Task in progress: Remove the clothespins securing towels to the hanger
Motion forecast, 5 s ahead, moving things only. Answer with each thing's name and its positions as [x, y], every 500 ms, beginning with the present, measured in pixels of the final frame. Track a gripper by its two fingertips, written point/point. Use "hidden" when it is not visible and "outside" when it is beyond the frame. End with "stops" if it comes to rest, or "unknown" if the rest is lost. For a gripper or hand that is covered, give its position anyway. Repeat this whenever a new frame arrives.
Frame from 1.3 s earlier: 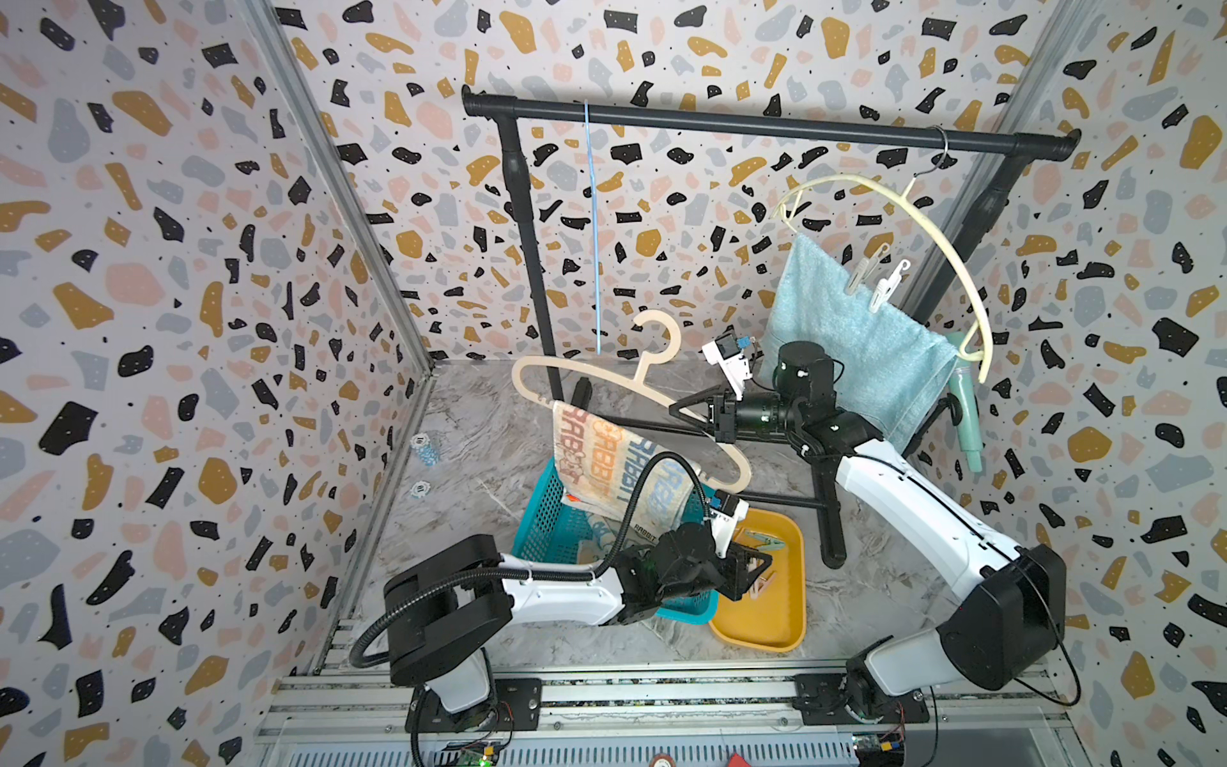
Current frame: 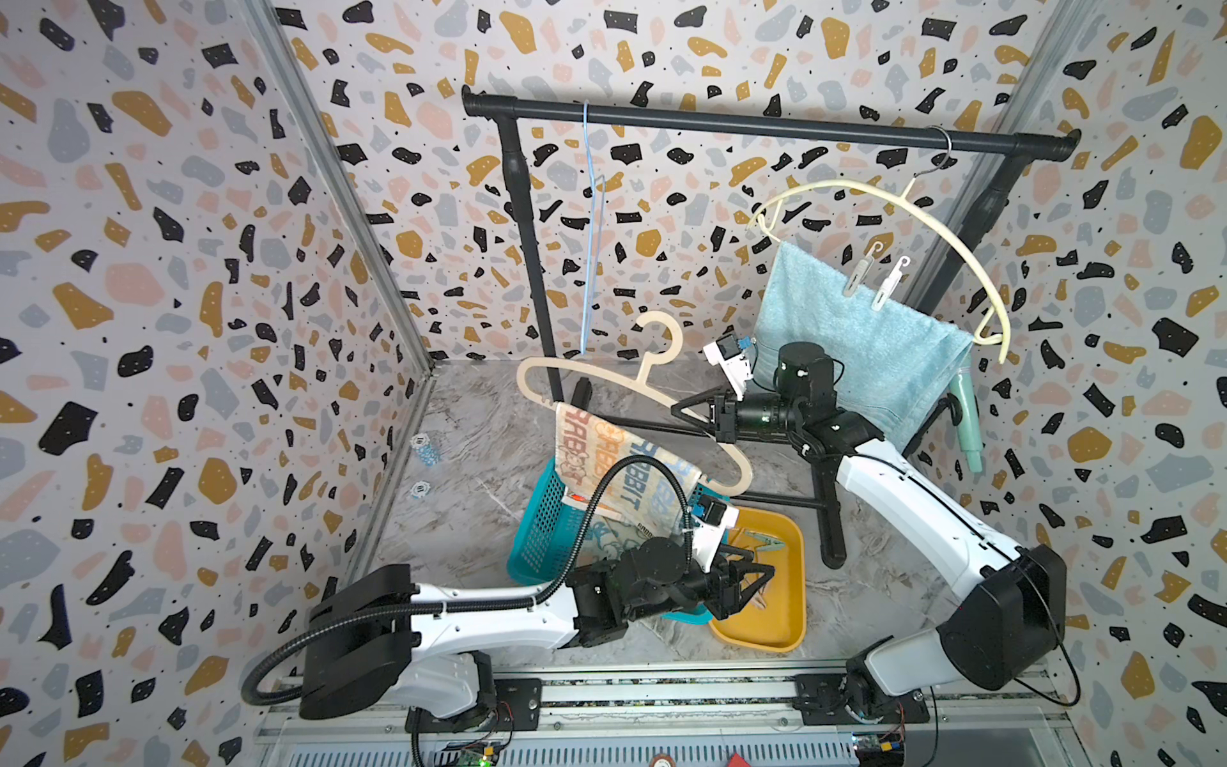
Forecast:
robot's left gripper: [754, 556]/[772, 571] [680, 480]/[699, 490] [608, 448]/[626, 451] [564, 435]/[580, 434] [562, 423]/[576, 422] [563, 419]/[577, 419] [561, 414]/[577, 415] [569, 417]/[582, 418] [576, 417]/[577, 418] [574, 413]/[574, 413] [569, 403]/[570, 403]

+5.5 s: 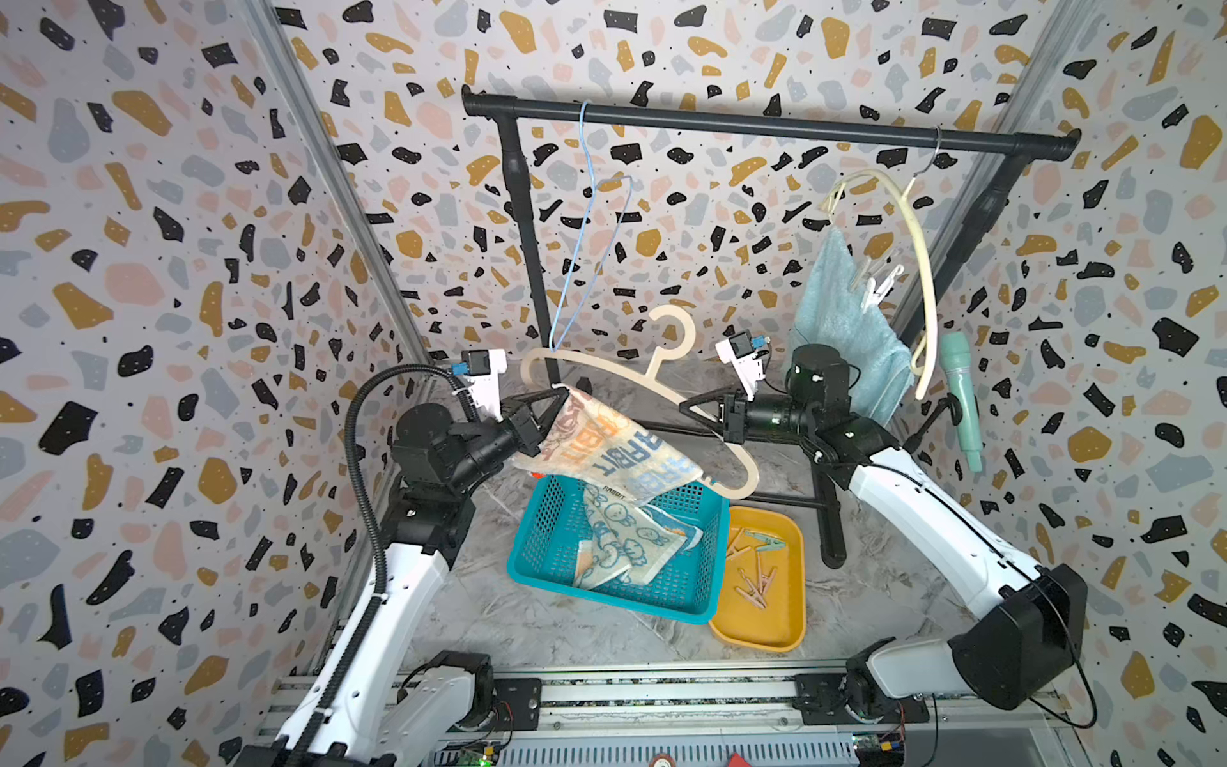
beige plastic hanger: [644, 401] [646, 401] [649, 402] [656, 409] [666, 416] [682, 413] [702, 410] [716, 405] stops
printed towel with lettering: [606, 447] [596, 431] [590, 425] [582, 425] [575, 426] [563, 427] [562, 428] [564, 436] [572, 457] [600, 479] [625, 499]
robot's left gripper: [564, 391]/[564, 391] [556, 369]/[556, 370] [549, 355]/[550, 355] [541, 348]/[542, 349] [539, 347]/[540, 348] [537, 347]/[537, 347] [532, 342]/[533, 342] [541, 350]/[541, 350] [548, 368]/[549, 368] [591, 403]/[591, 403] [624, 424]/[625, 424]
robot's right gripper: [681, 406]/[682, 405] [682, 405]/[683, 404] [684, 405]/[685, 404] [686, 413]/[687, 412] [691, 421]/[693, 420] [705, 420]/[707, 419] [721, 411]/[723, 410] [735, 405]/[737, 404] stops

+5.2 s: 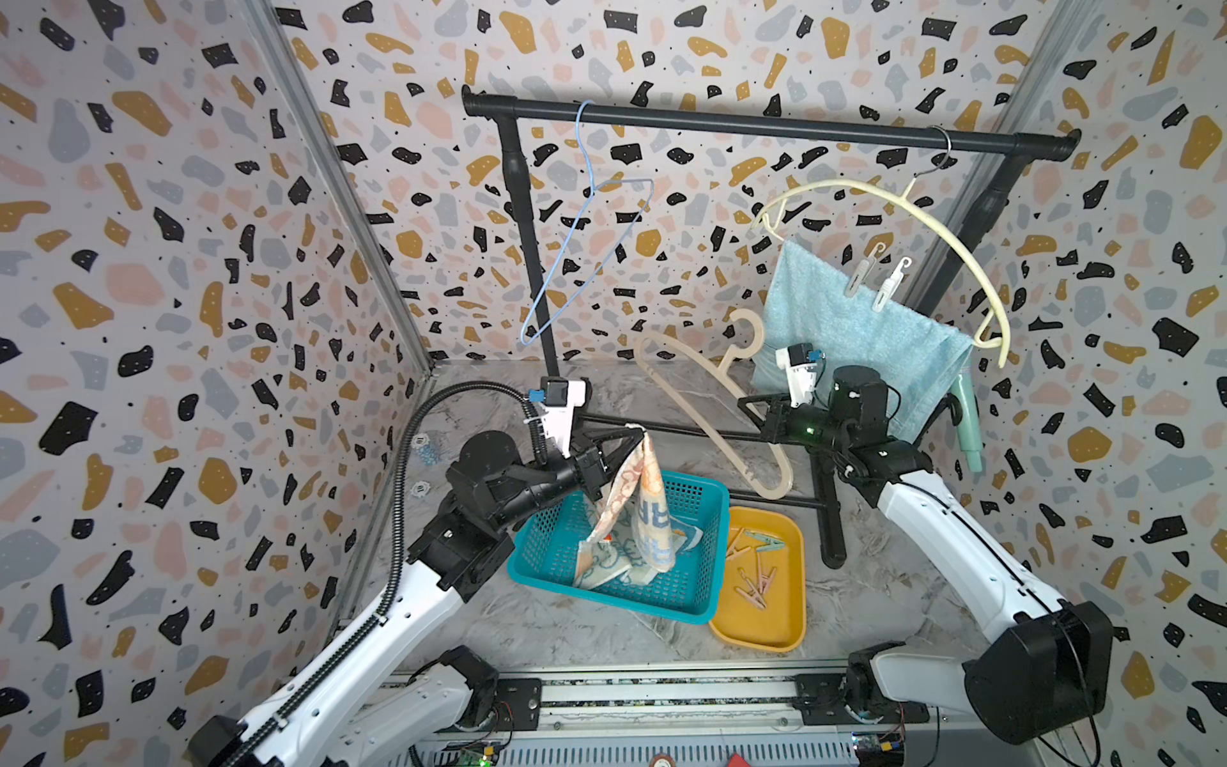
beige plastic hanger: [721, 401] [721, 403] [721, 405] [721, 407] [720, 407] [719, 408] [719, 408] [718, 408] [705, 420] [685, 439] [679, 448]
printed towel with lettering: [631, 506] [648, 520] [632, 524] [623, 529] stops
robot's left gripper: [640, 432]/[641, 433] [647, 445]/[648, 445] [637, 451]/[637, 451] [621, 466]/[622, 466] [598, 474]/[598, 474] [579, 492]/[580, 492] [565, 506]/[566, 506] [543, 509]/[572, 509] [546, 464]/[571, 466] [599, 446]/[620, 453] [636, 425]/[655, 431]
robot's right gripper: [740, 402]/[742, 401] [739, 405]/[741, 405] [739, 407]/[741, 406] [739, 408]/[740, 408] [738, 408]/[740, 408] [738, 409]/[740, 408] [737, 408]/[739, 408] [737, 408]/[739, 408] [723, 417]/[725, 417] [706, 447]/[708, 446] [703, 454]/[705, 453]

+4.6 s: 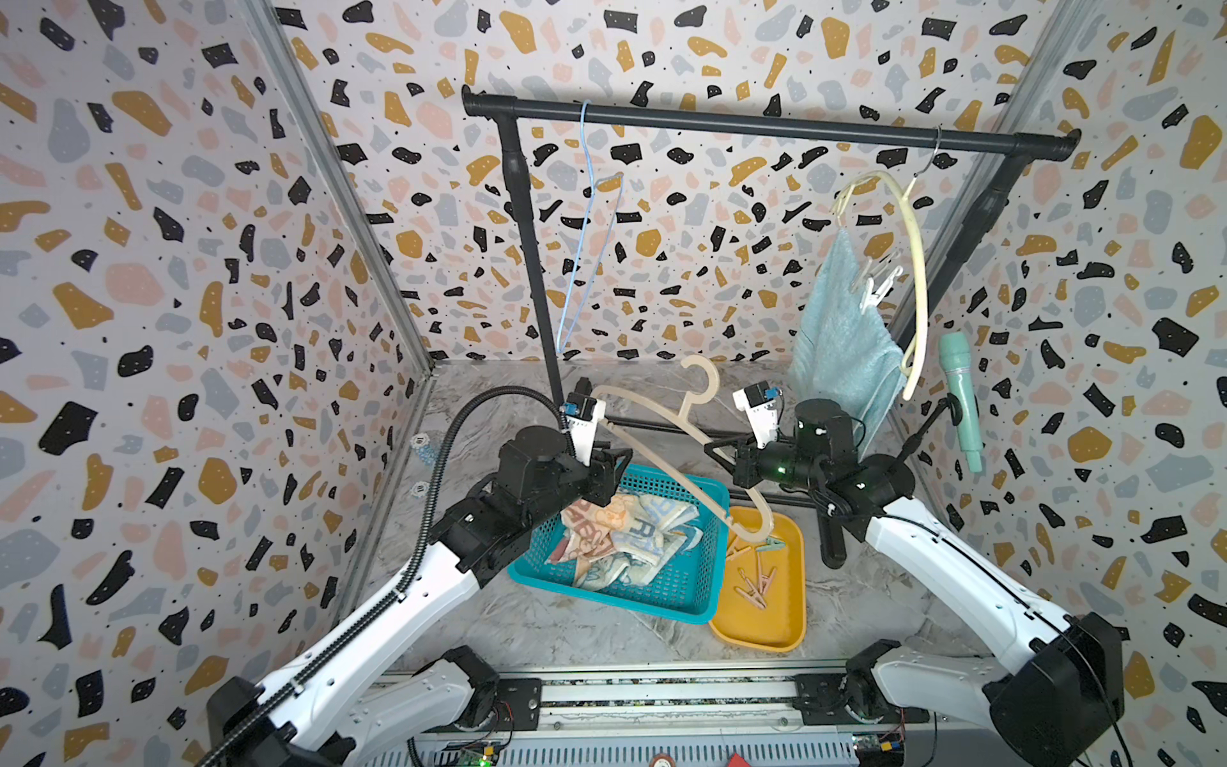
beige plastic hanger: [681, 443] [678, 449] [675, 455] [675, 458] [675, 460] [673, 455] [671, 448] [669, 442] [669, 435] [669, 426] [707, 383]
robot's left gripper: [609, 444]/[629, 451] [642, 421]/[661, 428] [668, 417]/[686, 424] [675, 413]/[691, 419] [680, 417]/[687, 421] [676, 416]/[683, 419] [672, 409]/[679, 412] [662, 403]/[669, 405] [655, 397]/[662, 399] [656, 383]/[664, 385] [655, 384]/[663, 386]
robot's right gripper: [706, 448]/[707, 447] [702, 456]/[704, 455] [699, 458]/[701, 457] [698, 460]/[699, 459] [697, 462]/[699, 461] [697, 460]/[708, 453] [735, 464]/[749, 459] [746, 483]/[757, 476] [747, 497]/[755, 492] stops

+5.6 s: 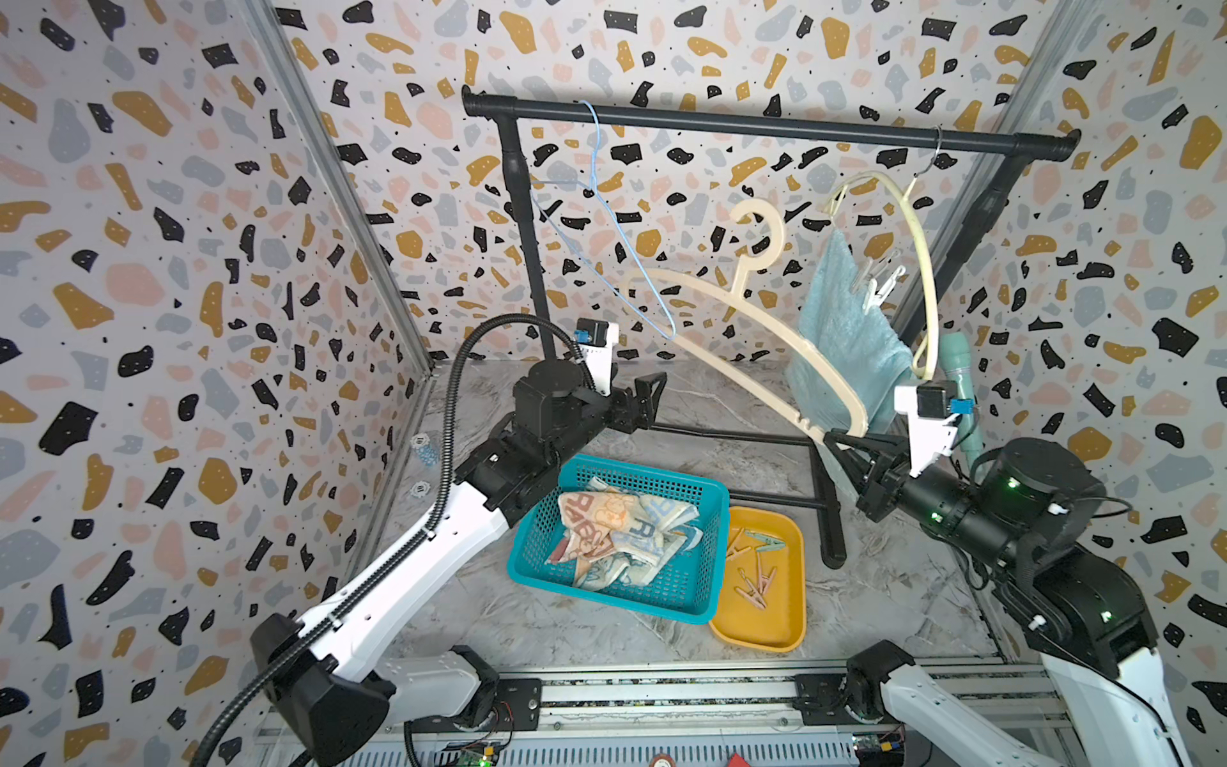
beige plastic hanger: [754, 332] [802, 278] [799, 247] [785, 235] [792, 242] [780, 242] [774, 245] [771, 249] [758, 249] [788, 245] [773, 247]
light blue towel: [847, 359] [844, 360] [841, 360] [838, 360] [839, 360] [841, 360] [841, 361] [840, 362] [835, 360] [838, 376] [849, 389]
robot's right gripper: [822, 434]/[825, 433] [875, 402]/[879, 400] [852, 363]/[856, 362] [837, 349]/[840, 348] [833, 366]/[854, 361] [887, 389]/[915, 383] [917, 362]/[947, 358] [888, 330]/[921, 332] [889, 325]/[896, 326] [904, 320]/[912, 320] [914, 310]/[922, 310]

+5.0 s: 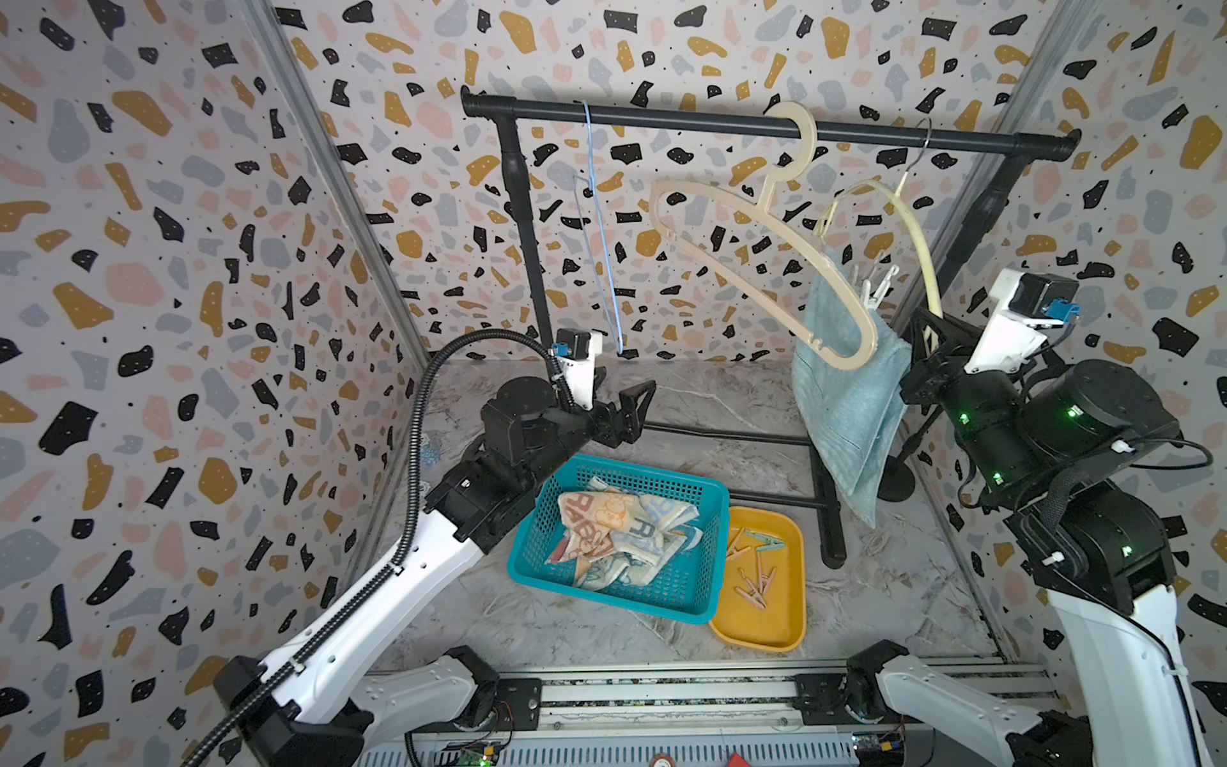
beige plastic hanger: [773, 247] [771, 249] [767, 250] [756, 250] [742, 249] [749, 243] [751, 243] [752, 244] [754, 251] [761, 247] [765, 249]
cream arched hanger with metal hook: [884, 257] [898, 256] [894, 272] [826, 349] [765, 379] [709, 388] [678, 388] [652, 391] [629, 401] [617, 426] [612, 416]
light blue towel: [849, 389] [859, 388] [858, 400] [813, 460] [765, 494] [726, 492] [701, 490] [679, 489] [658, 495] [646, 512] [642, 506]
white clothespin: [880, 291] [895, 295] [892, 312] [821, 381] [765, 415] [714, 420] [684, 419] [660, 420] [637, 426] [627, 449] [623, 441]
beige clothespin: [863, 282] [876, 284] [871, 300] [802, 367] [740, 401] [685, 411] [656, 411] [631, 414] [608, 418] [598, 445] [596, 435]
robot's left gripper: [606, 370]/[652, 385] [606, 370]/[652, 385] [606, 371]/[651, 385] [605, 384]/[647, 402] [592, 388]/[634, 409] [586, 384]/[628, 403] [576, 351]/[618, 367] [573, 349]/[616, 362] [566, 352]/[606, 360] [556, 378]/[593, 382] [556, 369]/[584, 371]
robot's right gripper: [914, 310]/[922, 310] [922, 301]/[930, 301] [946, 338]/[954, 338] [874, 397]/[880, 395] [833, 430]/[837, 426] [783, 423]/[785, 419] [741, 414]/[743, 410] [730, 416]/[732, 412] [703, 421]/[705, 417] [690, 440]/[691, 436] [683, 434]/[684, 430]

